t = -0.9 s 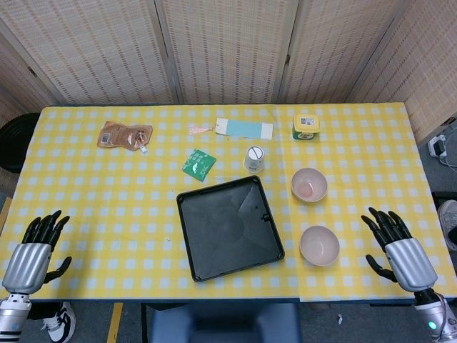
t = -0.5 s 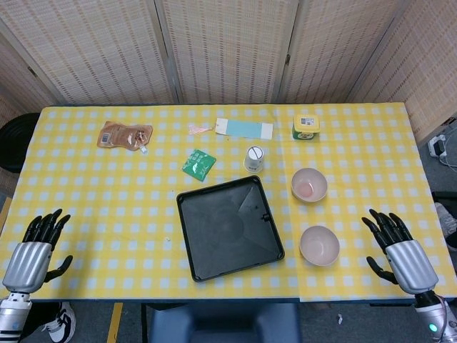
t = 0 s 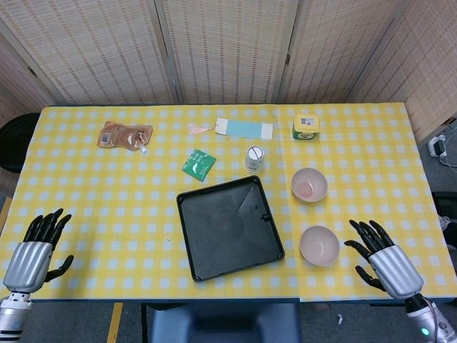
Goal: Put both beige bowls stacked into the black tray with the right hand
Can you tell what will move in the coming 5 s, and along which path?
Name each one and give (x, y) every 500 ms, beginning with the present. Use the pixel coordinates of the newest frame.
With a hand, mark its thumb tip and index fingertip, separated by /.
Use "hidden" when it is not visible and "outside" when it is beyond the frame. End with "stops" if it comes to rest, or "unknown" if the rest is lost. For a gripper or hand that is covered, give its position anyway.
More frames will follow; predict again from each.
beige bowl: (319, 246) (319, 246) (319, 246) (320, 245) (319, 240) (279, 228) (241, 226) (231, 225) stops
right robot hand: (356, 267)/(345, 243) (343, 272)/(333, 257) (336, 268)/(329, 257) (330, 265)/(329, 258) (327, 260)/(329, 256) (292, 247)/(289, 241) (254, 240)/(250, 238) (243, 232)/(230, 223) (276, 217)/(259, 197) (316, 208)/(306, 188) (316, 204)/(311, 193)

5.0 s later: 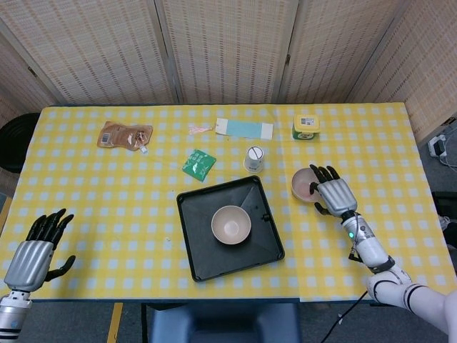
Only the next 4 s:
beige bowl: (309, 185) (308, 184) (295, 185) (257, 201) (238, 214) (235, 221) (231, 222) stops
left robot hand: (74, 257)/(73, 215) (72, 255)/(71, 214) (74, 256)/(72, 215) (69, 255)/(65, 213) (64, 254)/(60, 212) (64, 254)/(59, 212) (63, 254)/(58, 212) (63, 254)/(59, 212) (69, 256)/(66, 214)
right robot hand: (316, 204)/(311, 193) (310, 202)/(311, 197) (300, 204)/(301, 201) (267, 217)/(265, 215) (249, 230)/(247, 228) (248, 236)/(245, 234) (244, 238)/(241, 235) (260, 231)/(245, 215) (325, 238)/(315, 208)

